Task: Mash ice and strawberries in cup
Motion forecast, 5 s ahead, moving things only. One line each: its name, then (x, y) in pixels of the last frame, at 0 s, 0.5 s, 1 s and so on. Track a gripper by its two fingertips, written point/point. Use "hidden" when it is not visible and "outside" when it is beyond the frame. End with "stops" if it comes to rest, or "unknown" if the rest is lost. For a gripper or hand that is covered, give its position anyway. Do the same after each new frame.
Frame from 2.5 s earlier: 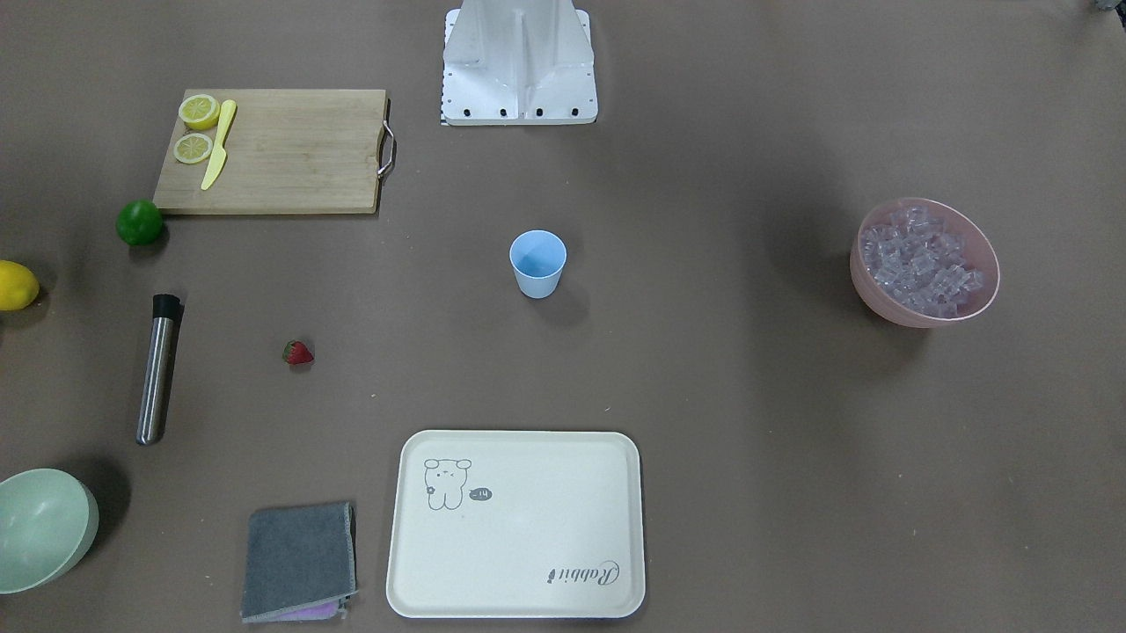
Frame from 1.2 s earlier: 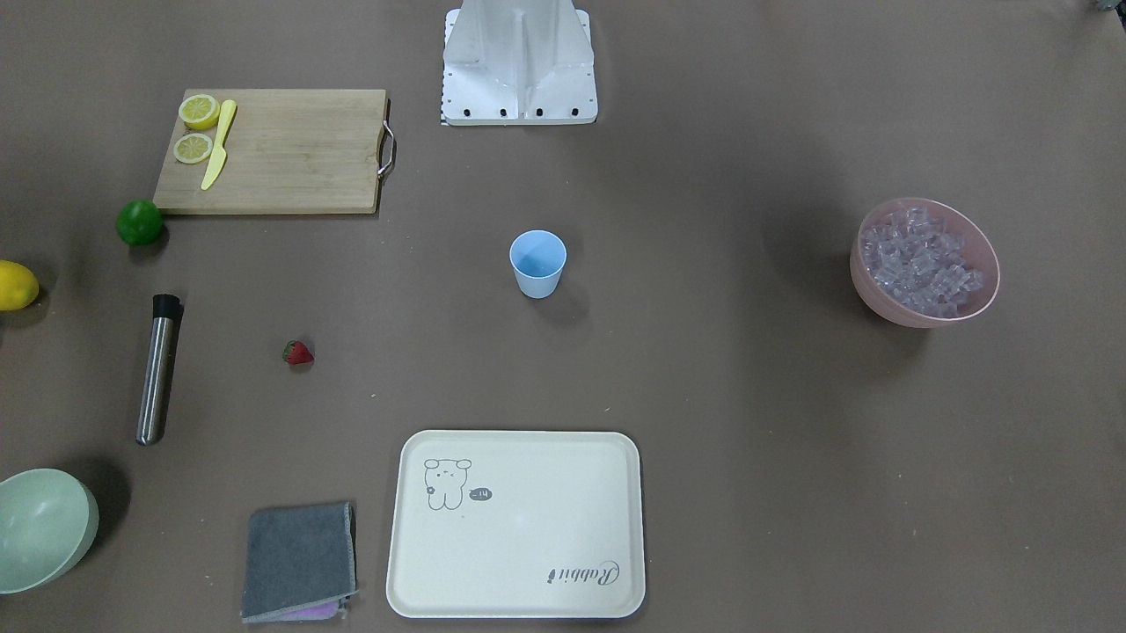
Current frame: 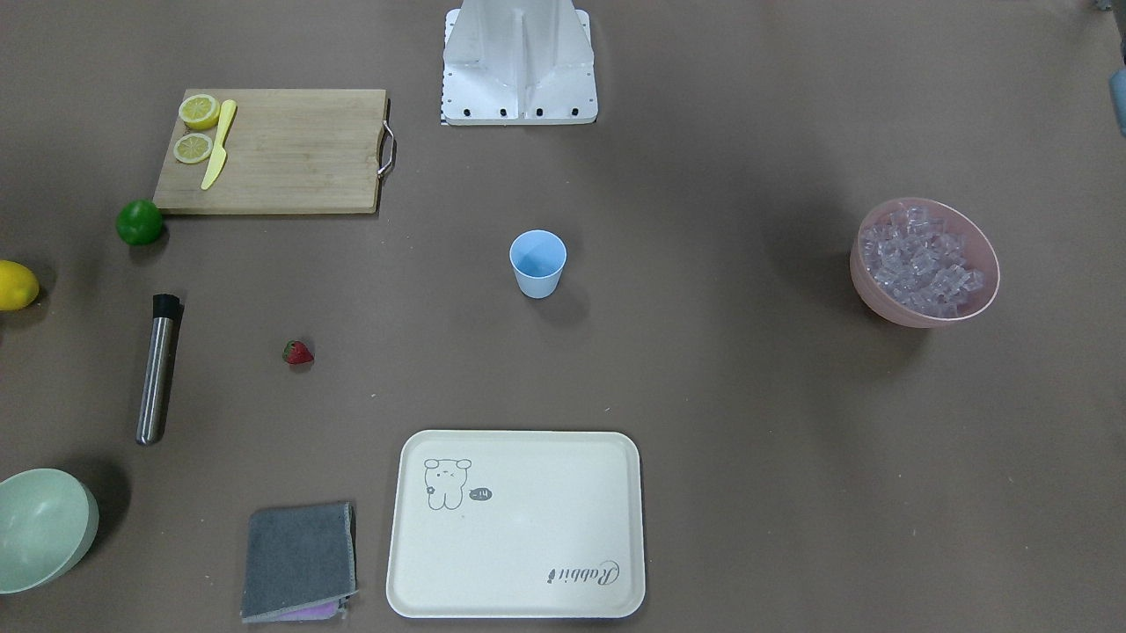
robot's left gripper: outside outside outside/(1050, 259) (1057, 298)/(987, 258) (1002, 302)/(945, 254) (936, 295)/(894, 247) (921, 294)/(885, 250) (919, 297)/(883, 254) (897, 285)/(876, 258) (913, 281)/(900, 266) (935, 291)/(920, 275)

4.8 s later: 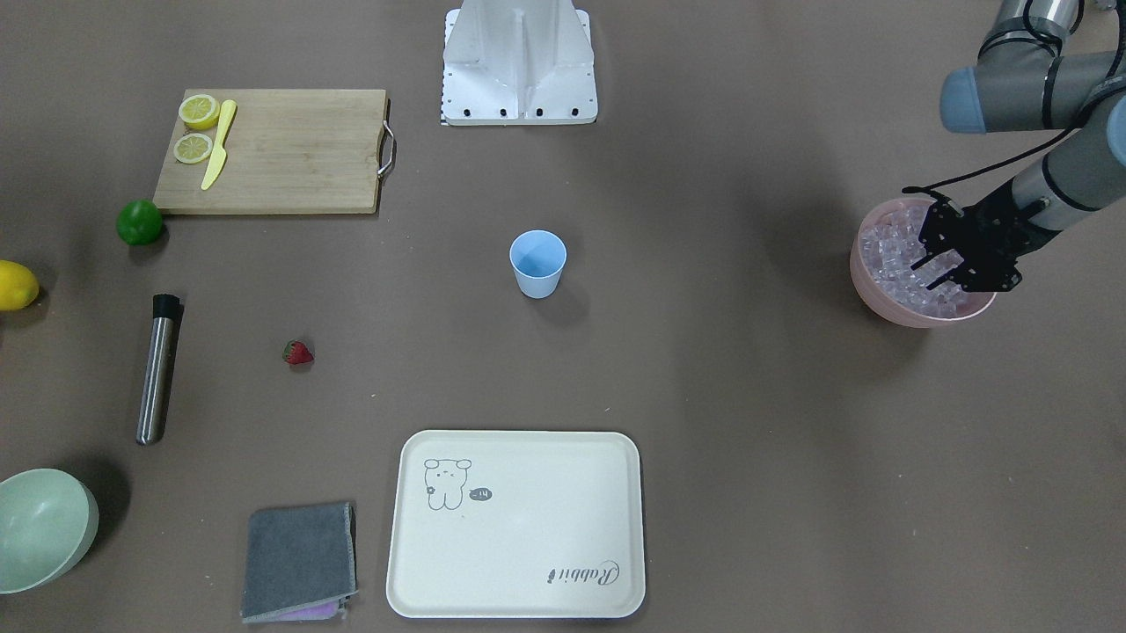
clear ice cube: (922, 276) (837, 270) (752, 263) (667, 257) (623, 258) (582, 259) (540, 260) (537, 267) (537, 274) stops
robot's left gripper: (933, 286)/(920, 270) (907, 306)/(892, 288) (775, 288)/(761, 270) (675, 266)/(663, 248) (576, 262)/(562, 245) (551, 285)/(538, 269) (544, 271)/(532, 255) (548, 258)/(536, 242) (541, 249)/(526, 229) (568, 270)/(528, 219) (642, 301)/(597, 248)
robot's right gripper: outside outside outside outside outside outside outside outside outside outside (9, 289)/outside

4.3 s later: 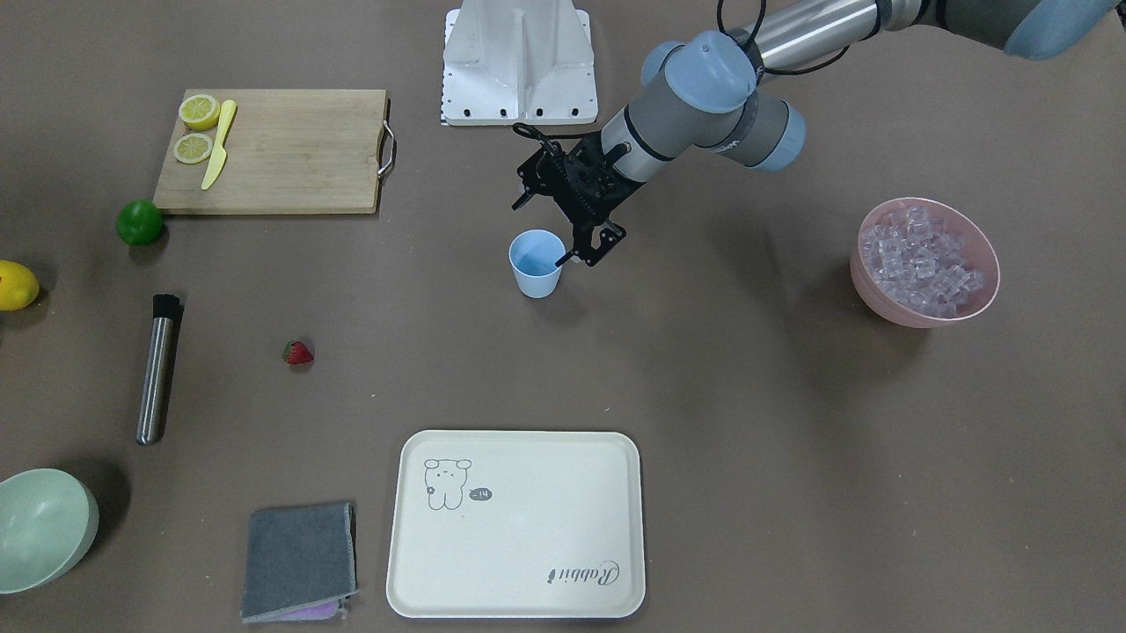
robot's left gripper: (556, 261)/(520, 213) (601, 285)/(557, 233) (723, 323)/(675, 269) (885, 339)/(833, 286) (959, 322)/(907, 272) (969, 309)/(921, 260) (944, 301)/(903, 256) (929, 296)/(891, 252) (924, 298)/(887, 255) (926, 300)/(890, 259) (914, 286)/(893, 261)
robot's right gripper: outside (1, 290)/outside (32, 287)/outside (62, 283)/outside (75, 281)/outside (72, 284)/outside (63, 289)/outside stops

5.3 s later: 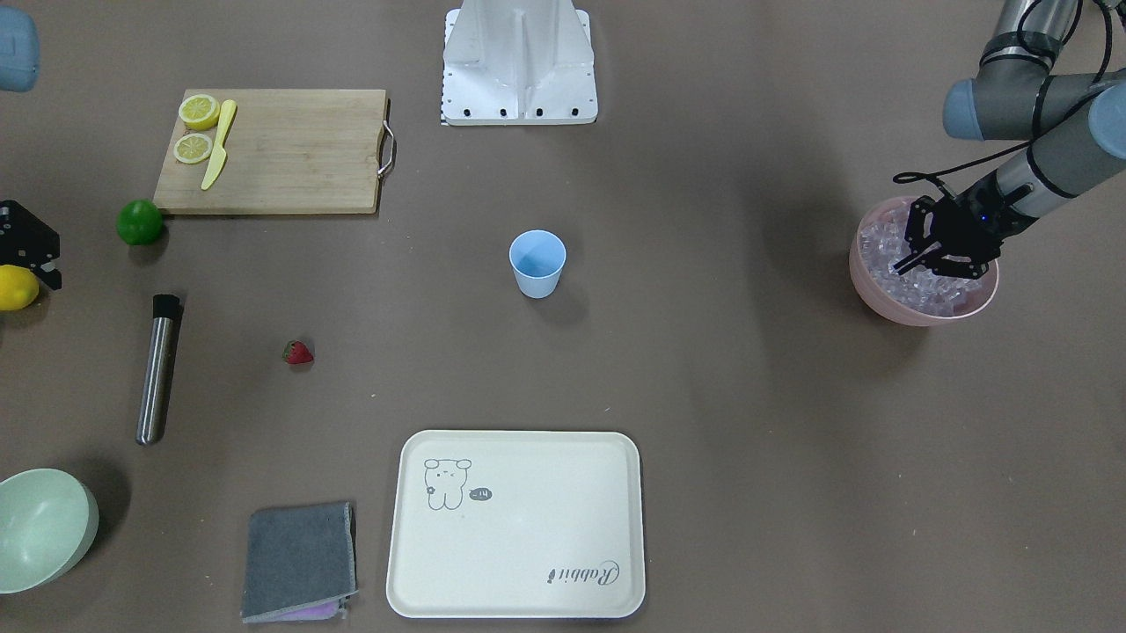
clear ice cube: (901, 271) (901, 271) (901, 271) (901, 271) (901, 272) (901, 274) (906, 273) (912, 271) (855, 269) (783, 266) (711, 263)
robot's left gripper: (900, 270)/(898, 267) (910, 266)/(910, 266) (937, 286)/(912, 260) (953, 299)/(909, 254) (935, 303)/(892, 259) (915, 290)/(889, 261) (917, 281)/(902, 265) (921, 278)/(907, 260) (892, 292)/(876, 273) (814, 293)/(798, 273) (711, 274)/(694, 255)
robot's right gripper: (57, 290)/outside (57, 288)/outside (64, 288)/outside (71, 288)/outside (74, 288)/outside (72, 286)/outside (74, 283)/outside (75, 281)/outside (77, 280)/outside stops

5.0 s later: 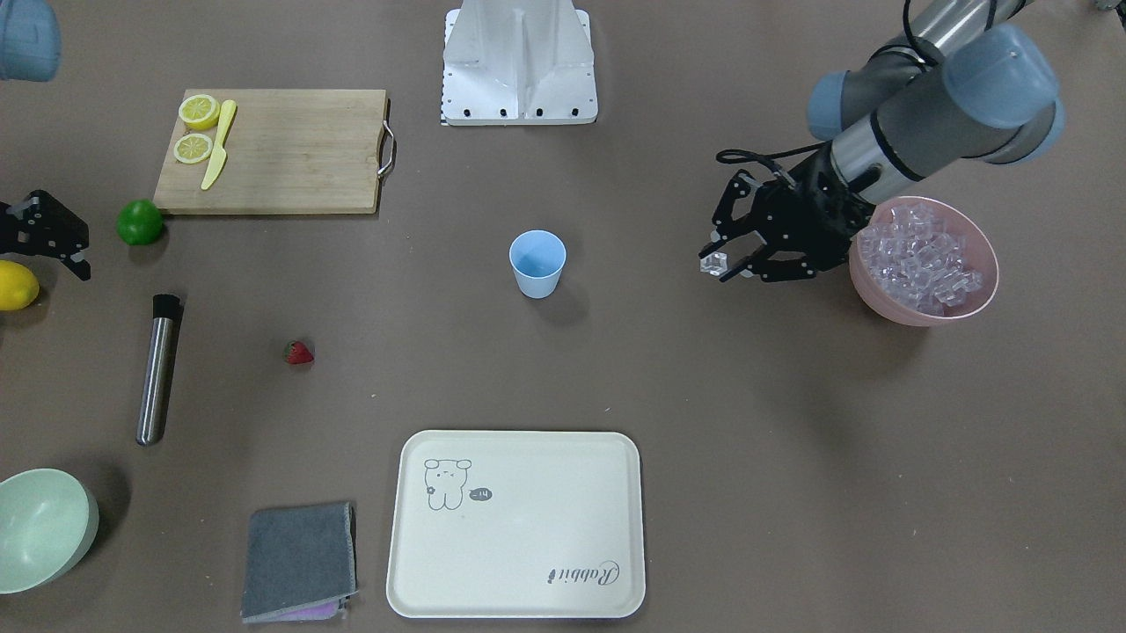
clear ice cube: (714, 264) (651, 254) (587, 243) (539, 239) (539, 256) (540, 267) stops
robot's left gripper: (716, 275)/(699, 256) (622, 262)/(605, 244) (563, 251)/(546, 234) (544, 249)/(527, 233) (540, 253)/(524, 236) (563, 267)/(520, 223) (631, 303)/(585, 254) (738, 326)/(693, 273) (875, 329)/(828, 274) (943, 313)/(897, 262) (951, 304)/(907, 256)
robot's right gripper: (86, 281)/outside (87, 282)/outside (88, 280)/outside (87, 279)/outside (86, 279)/outside (86, 278)/outside (91, 278)/(2, 305) (101, 278)/(12, 306) (108, 279)/(21, 307) stops

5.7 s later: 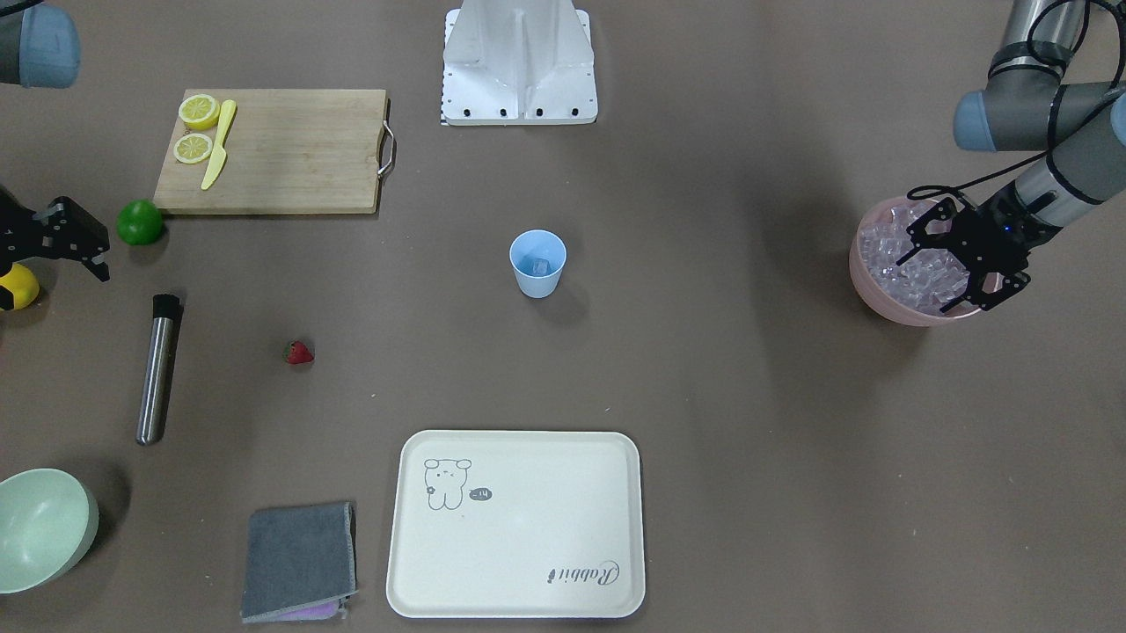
robot's left gripper: (941, 307)/(902, 265) (935, 311)/(895, 269) (928, 310)/(889, 270) (903, 291)/(891, 277) (915, 278)/(915, 278) (943, 292)/(927, 275) (969, 302)/(922, 258) (956, 304)/(911, 262) (945, 304)/(908, 268) (947, 300)/(910, 265) (934, 289)/(918, 274)

